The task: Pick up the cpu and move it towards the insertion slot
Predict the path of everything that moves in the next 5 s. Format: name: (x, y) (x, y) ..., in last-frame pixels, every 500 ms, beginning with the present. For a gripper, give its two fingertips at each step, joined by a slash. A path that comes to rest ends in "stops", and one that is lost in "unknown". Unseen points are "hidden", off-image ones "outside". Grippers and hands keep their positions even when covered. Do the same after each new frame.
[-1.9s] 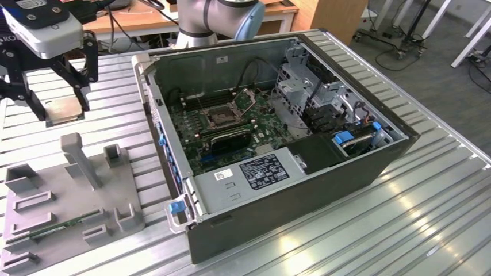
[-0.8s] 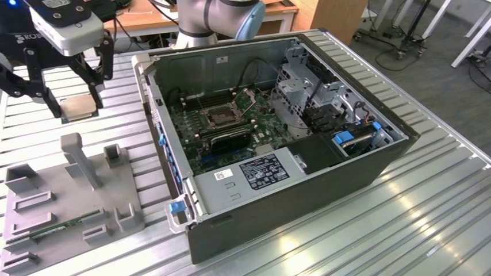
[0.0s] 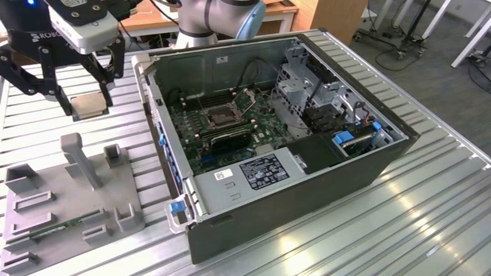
square silver CPU: (89, 105) (95, 104) (102, 103) (108, 101) (115, 100) (123, 99) (129, 97) (136, 96) (142, 95) (147, 94) (149, 94)
black two-finger gripper: (71, 115)/(110, 106) (77, 114)/(116, 104) (84, 112)/(122, 103) (91, 111)/(128, 102) (98, 109)/(135, 101) (106, 108)/(143, 99) (112, 107)/(148, 98) (120, 105)/(155, 97) (126, 104)/(160, 96) (131, 103)/(165, 95) (133, 102)/(167, 95)

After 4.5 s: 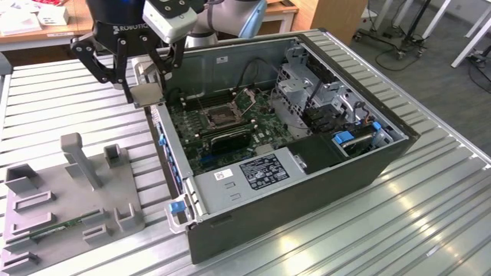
square silver CPU: (147, 94) (149, 94) (151, 93) (153, 93) (155, 93) (156, 93) (157, 93) (159, 93) (161, 92) (163, 91) (167, 91)
black two-finger gripper: (131, 103)/(165, 95) (133, 102)/(167, 95) (135, 102)/(169, 94) (137, 102)/(171, 94) (139, 101)/(173, 93) (140, 101)/(173, 93) (142, 100)/(175, 93) (143, 100)/(176, 93) (146, 99)/(179, 92) (148, 99)/(181, 92) (152, 98)/(184, 91)

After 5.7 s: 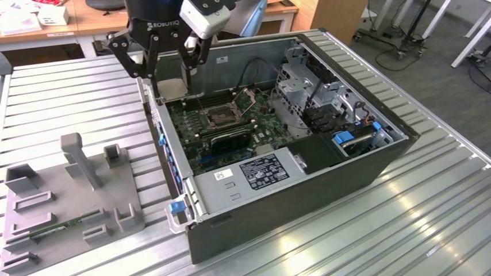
square silver CPU: (173, 89) (179, 88) (188, 86) (197, 84) (209, 82) (220, 80) (230, 78) (239, 76) stops
black two-finger gripper: (157, 97)/(189, 90) (164, 95)/(196, 89) (174, 94)/(204, 87) (184, 92)/(213, 85) (196, 90)/(225, 83) (207, 87)/(235, 81) (217, 85)/(244, 79) (227, 83)/(254, 77) stops

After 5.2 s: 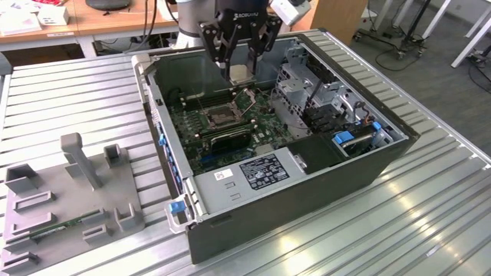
square silver CPU: (240, 74) (238, 72) (235, 69) (232, 66) (229, 63) (228, 63) (228, 64) (227, 64) (226, 65) (228, 67) (229, 68)
black two-finger gripper: (228, 81)/(254, 74) (225, 78)/(251, 72) (223, 75)/(248, 69) (220, 72)/(245, 66) (217, 69)/(242, 63) (216, 69)/(241, 63) (216, 70)/(240, 64) (215, 70)/(240, 65) (215, 71)/(239, 66) (217, 72)/(240, 67) (219, 74)/(242, 69)

